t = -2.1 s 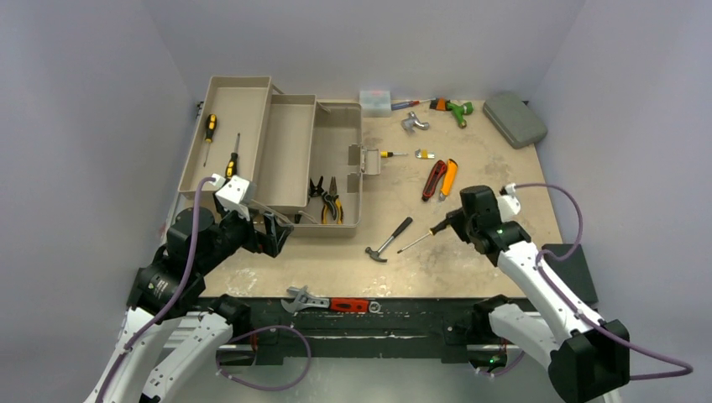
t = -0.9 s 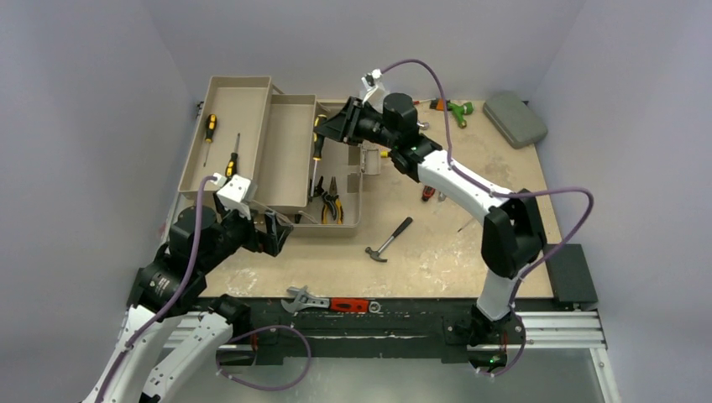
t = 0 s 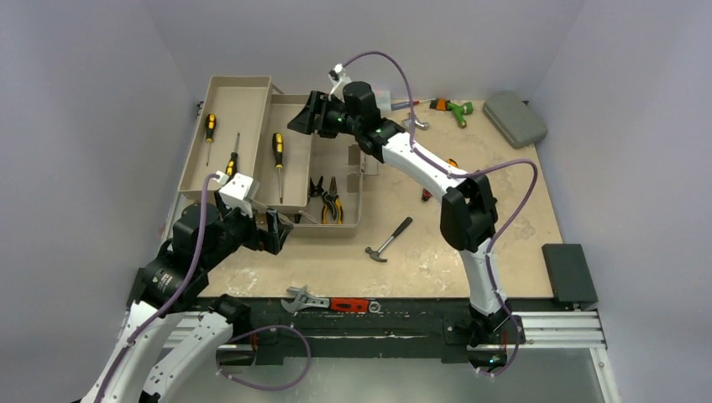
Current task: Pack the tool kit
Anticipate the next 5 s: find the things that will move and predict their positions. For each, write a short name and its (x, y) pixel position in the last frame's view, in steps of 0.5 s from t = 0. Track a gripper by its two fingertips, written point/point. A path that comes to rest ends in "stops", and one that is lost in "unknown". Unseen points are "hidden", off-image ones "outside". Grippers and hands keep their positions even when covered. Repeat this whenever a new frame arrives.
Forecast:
long black and yellow screwdriver: (278, 164) (268, 170) stops
black-handled claw hammer: (388, 240) (388, 240) (388, 240) (388, 240) (388, 240) (387, 239) (396, 226) (363, 199) (333, 176) (338, 183) (338, 185)
robot's left gripper: (261, 212)/(292, 225) (287, 220)/(315, 235) (350, 226)/(374, 250) (388, 233)/(405, 253) (379, 238)/(393, 251) (384, 247)/(384, 247) (392, 233)/(392, 233) (354, 171)/(355, 171) (337, 175)/(337, 175) (326, 174)/(345, 176) (319, 191)/(349, 203)
robot's right gripper: (289, 123)/(303, 125) (348, 133)/(369, 130) (417, 192)/(445, 196) (460, 209)/(486, 225) (464, 213)/(488, 230) (465, 213)/(489, 230) (465, 217)/(488, 234) (463, 215)/(486, 232) (461, 215)/(485, 231) (456, 215)/(480, 229) (426, 174)/(450, 183)

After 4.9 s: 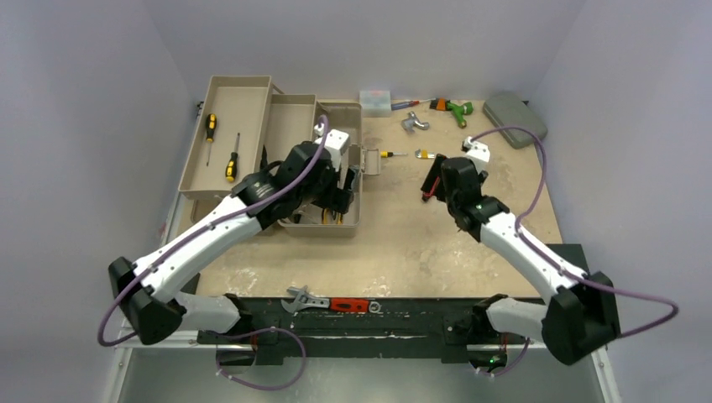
red utility knife: (434, 180) (434, 180) (434, 180) (430, 180) (400, 176) (339, 148) (296, 151) (290, 166) stops
robot's left gripper: (325, 186)/(352, 197) (290, 205)/(322, 221) (271, 219)/(300, 240) (263, 214)/(294, 232) (262, 214)/(293, 230) (256, 212)/(288, 226) (252, 211)/(285, 224) (250, 212)/(283, 225) (258, 215)/(289, 230) (266, 218)/(295, 235) (267, 218)/(296, 235)
robot's right gripper: (429, 177)/(453, 186) (417, 169)/(438, 177) (421, 179)/(440, 187) (433, 183)/(435, 185) (398, 178)/(403, 179) (334, 150)/(339, 150) (289, 152)/(297, 153) (309, 132)/(329, 135) (394, 146)/(423, 154) (433, 169)/(460, 180) (443, 178)/(460, 185)

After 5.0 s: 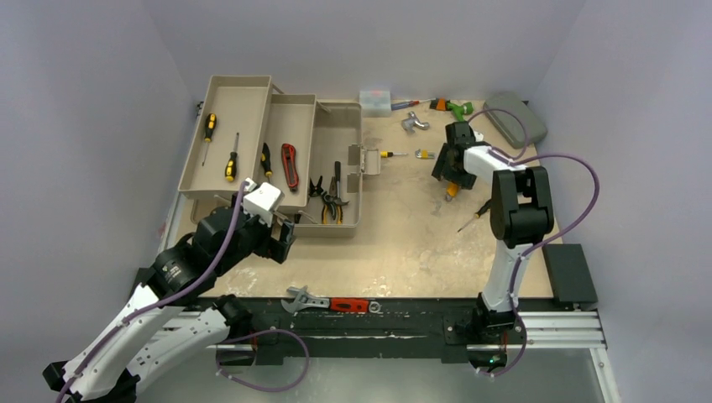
orange utility knife: (455, 180) (446, 176) (419, 161) (372, 147) (340, 144) (326, 158) (324, 167) stops
robot's right gripper: (442, 178)/(461, 185) (445, 182)/(448, 184) (418, 161)/(422, 163) (367, 152)/(370, 153) (336, 146)/(340, 147) (321, 155)/(327, 158) (320, 141)/(338, 148) (364, 163)/(386, 165) (438, 170)/(460, 181) (474, 192)/(491, 204) (479, 206)/(482, 209)

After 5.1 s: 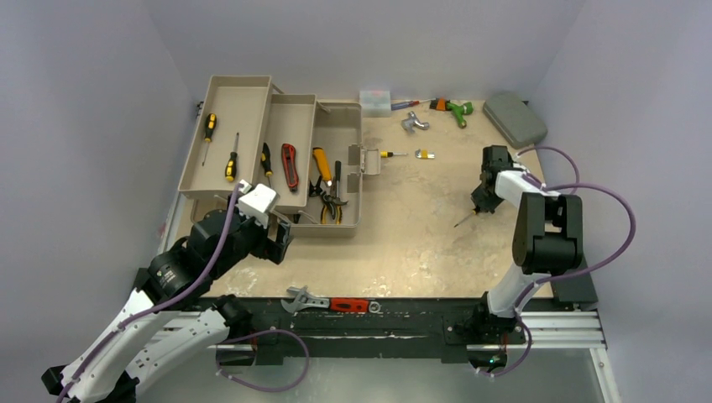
beige toolbox with translucent lid: (274, 157) (274, 157) (274, 157) (274, 157) (274, 157) (274, 157) (274, 157) (276, 157) (295, 161) (325, 166) (327, 166)
long black and yellow screwdriver: (269, 170) (269, 170) (269, 170) (269, 170) (269, 170) (269, 170) (269, 170) (269, 170) (287, 174) (323, 175) (328, 175)
black-handled claw hammer: (338, 185) (338, 185) (338, 185) (338, 185) (338, 185) (338, 185) (338, 185) (338, 185) (353, 184) (380, 187) (383, 187)
red utility knife: (290, 166) (290, 166) (290, 166) (290, 166) (290, 166) (290, 166) (290, 166) (290, 166) (308, 169) (339, 172) (342, 173)
orange utility knife: (323, 166) (323, 166) (323, 166) (323, 166) (323, 166) (323, 166) (323, 166) (323, 166) (337, 166) (365, 171) (367, 171)
slim black-handled screwdriver: (476, 210) (442, 171) (361, 135) (307, 121) (294, 118) (285, 139) (285, 139) (286, 138) (300, 141) (330, 143) (334, 145)
thin yellow and black screwdriver: (209, 136) (209, 136) (209, 136) (209, 136) (209, 136) (209, 136) (209, 136) (209, 136) (222, 144) (254, 146) (257, 146)
thick yellow and black screwdriver: (233, 160) (233, 160) (233, 160) (233, 160) (233, 160) (233, 160) (233, 160) (234, 160) (250, 167) (299, 166) (303, 166)
yellow-handled pliers: (332, 201) (332, 201) (332, 201) (332, 201) (332, 201) (332, 201) (332, 201) (332, 201) (350, 200) (378, 203) (380, 204)
robot's left gripper: (265, 217)/(293, 235) (265, 217)/(294, 235) (242, 186)/(279, 196) (209, 166)/(254, 171) (196, 168)/(242, 172) (201, 177)/(247, 182) (243, 195)/(281, 205) (220, 179)/(261, 181) (223, 176)/(255, 166) (220, 164)/(247, 150) (193, 169)/(198, 140)
robot's right gripper: (480, 207)/(480, 207) (441, 165)/(442, 166) (357, 131)/(359, 131) (301, 114)/(302, 115) (291, 106)/(296, 107) (301, 113)/(317, 117) (352, 179)/(375, 182) (360, 191)/(369, 192) (379, 182)/(379, 182) (413, 187)/(413, 187) (410, 188)/(410, 188)

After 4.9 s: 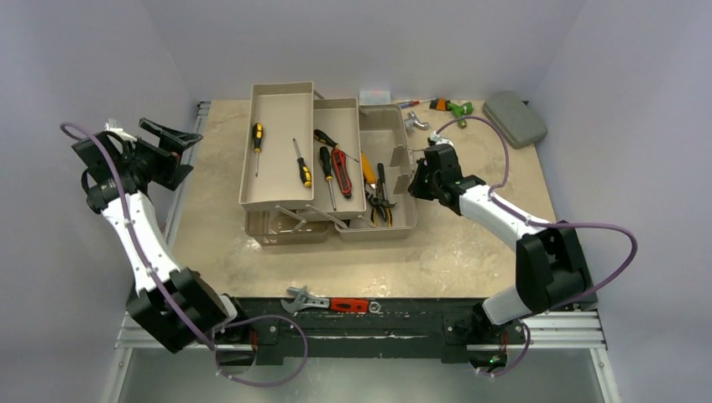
beige toolbox with translucent lid: (327, 166) (327, 166) (327, 166) (326, 166) (321, 164) (308, 162) (307, 159) (317, 158) (328, 160) (337, 163) (340, 164)
black-handled claw hammer: (383, 187) (383, 187) (383, 187) (380, 187) (376, 190) (363, 194) hidden hidden hidden hidden hidden
thin yellow and black screwdriver: (257, 146) (257, 146) (257, 146) (258, 146) (269, 144) (275, 145) hidden hidden hidden hidden hidden
thick yellow and black screwdriver: (303, 166) (303, 166) (303, 166) (305, 165) (315, 164) (318, 167) (324, 170) (330, 173) hidden (353, 180) (351, 180)
yellow-handled pliers: (380, 204) (380, 204) (380, 204) (379, 205) (376, 208) (363, 212) (354, 216) (351, 217) hidden hidden hidden
robot's left gripper: (192, 164)/(199, 136) (220, 185)/(234, 162) (243, 200)/(255, 191) (248, 193)/(248, 193) (238, 182)/(238, 182) (233, 156)/(233, 156) (260, 137)/(260, 138) (293, 137)/(293, 137) (331, 152)/(345, 157) (353, 159)/(368, 163) (324, 154)/(344, 158)
robot's right gripper: (411, 188)/(411, 188) (410, 188)/(410, 188) (408, 188)/(408, 188) (407, 189)/(407, 189) (404, 191)/(404, 191) (385, 198)/(385, 198) (370, 201)/(374, 201) (383, 179)/(404, 182) (415, 173)/(443, 182) (416, 176)/(443, 184) (390, 172)/(418, 176)

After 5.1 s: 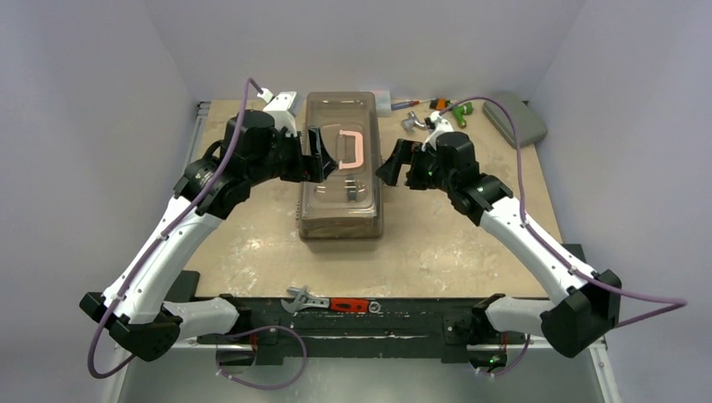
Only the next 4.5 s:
beige toolbox with translucent lid: (340, 165) (326, 165) (314, 166) stops
thick yellow and black screwdriver: (350, 180) (332, 181) (304, 177) (298, 174) stops
robot's left gripper: (309, 162)/(336, 165) (274, 161)/(303, 157) (272, 153)/(301, 152) (283, 152)/(310, 152) (289, 146)/(314, 145) (293, 140)/(316, 139) (297, 134)/(319, 133) stops
robot's right gripper: (377, 170)/(403, 173) (328, 187)/(350, 187) (389, 164)/(408, 172) (383, 198)/(383, 198) (356, 180)/(356, 180) (358, 180)/(358, 180) (362, 181)/(362, 181) (365, 183)/(365, 183) (356, 194)/(356, 194) (353, 192)/(353, 192)

